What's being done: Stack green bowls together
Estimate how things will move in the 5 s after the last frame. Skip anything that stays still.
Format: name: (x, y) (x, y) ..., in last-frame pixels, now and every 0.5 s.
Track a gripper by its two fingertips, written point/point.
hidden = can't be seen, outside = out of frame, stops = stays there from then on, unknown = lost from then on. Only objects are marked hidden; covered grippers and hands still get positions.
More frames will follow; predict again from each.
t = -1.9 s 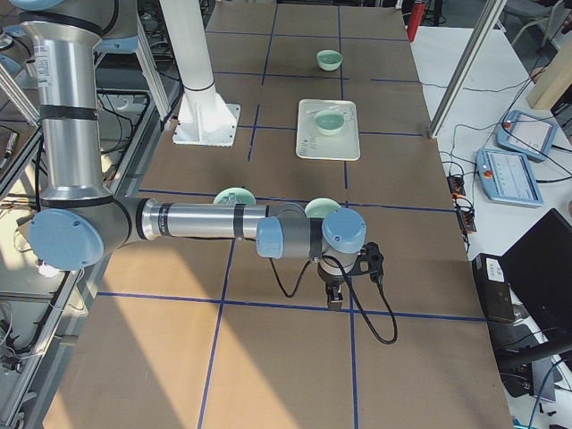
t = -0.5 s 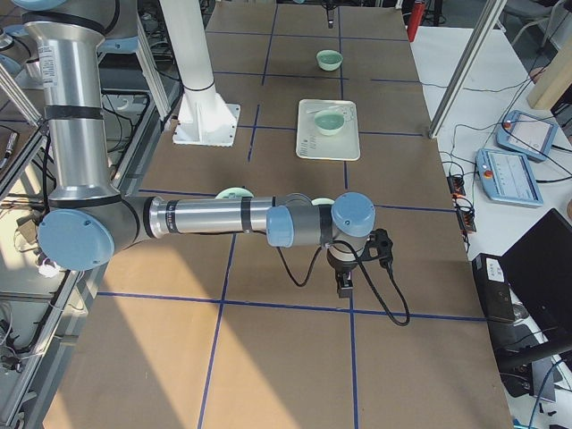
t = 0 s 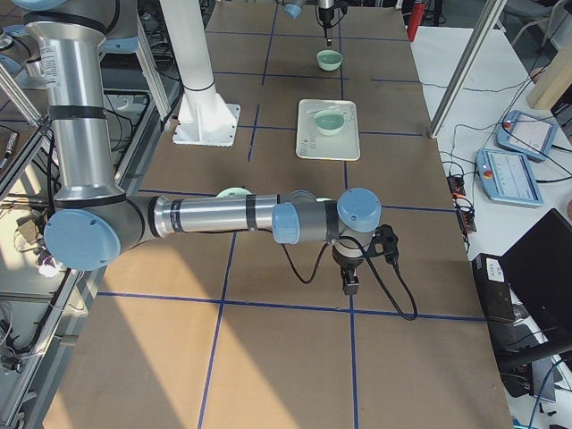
green bowl: (329, 60) (329, 60) (329, 60) (329, 60) (333, 52) (344, 51) (355, 50) (356, 56) (352, 68) (347, 81) (341, 95)
robot's left gripper: (326, 40)/(328, 48) (326, 48)/(328, 55) (326, 52)/(327, 58) (327, 56)/(327, 56) (330, 48)/(330, 49) (341, 44)/(341, 44) (348, 46)/(349, 46) (347, 52)/(348, 52) (342, 63)/(342, 64) (338, 77)/(338, 78) (333, 90)/(333, 91)
robot's right gripper: (341, 256)/(346, 288) (341, 256)/(347, 287) (342, 255)/(347, 286) (343, 253)/(348, 284) (342, 251)/(347, 282) (346, 234)/(348, 263) (338, 216)/(338, 241) (326, 216)/(326, 239) (318, 223)/(318, 243) (317, 233)/(317, 235) (323, 225)/(323, 227)

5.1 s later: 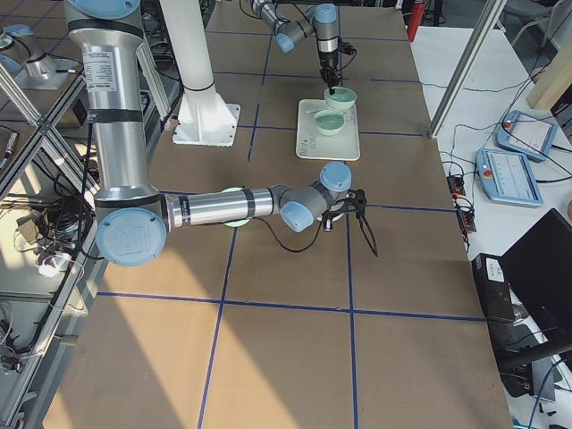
green bowl: (340, 98) (336, 106) (332, 114) (329, 119) hidden hidden hidden hidden (329, 119) stops
green bowl: (327, 206) hidden hidden hidden hidden hidden hidden hidden (330, 110) (329, 113) (329, 116)
robot's left gripper: (330, 94)/(331, 95) (325, 102)/(326, 103) (326, 104)/(327, 105) (325, 98)/(333, 104) (333, 80)/(341, 87) (341, 57)/(346, 65) (350, 36)/(352, 46) (355, 21)/(356, 32) (356, 17)/(356, 28) stops
robot's right gripper: (326, 221)/(326, 222) (333, 212)/(333, 214) (334, 211)/(334, 212) (339, 202)/(339, 203) (348, 169)/(348, 170) (341, 136)/(341, 138) (329, 123)/(329, 124) (324, 119)/(324, 120) (326, 121)/(325, 122) (327, 117)/(325, 126) (337, 114)/(332, 132)

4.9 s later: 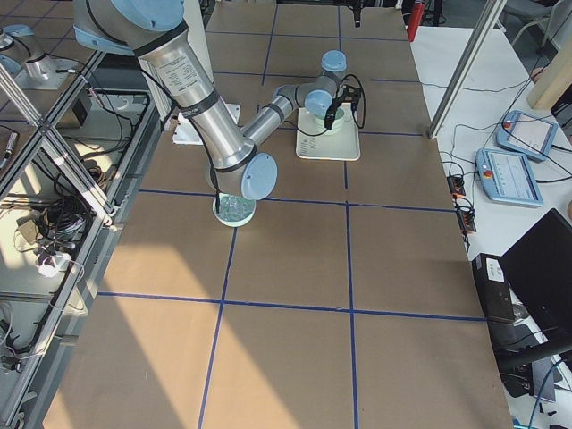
robot's left gripper: (356, 16)/(356, 27) (354, 8)/(353, 19) outside/(344, 2) outside outside outside stops
robot's right gripper: (334, 112)/(329, 129) (344, 128)/(341, 148) (347, 167)/(350, 189) (334, 225)/(342, 251) (320, 255)/(328, 284) (317, 267)/(323, 298) (315, 273)/(318, 305) (314, 274)/(317, 306) (316, 271)/(317, 303) stops

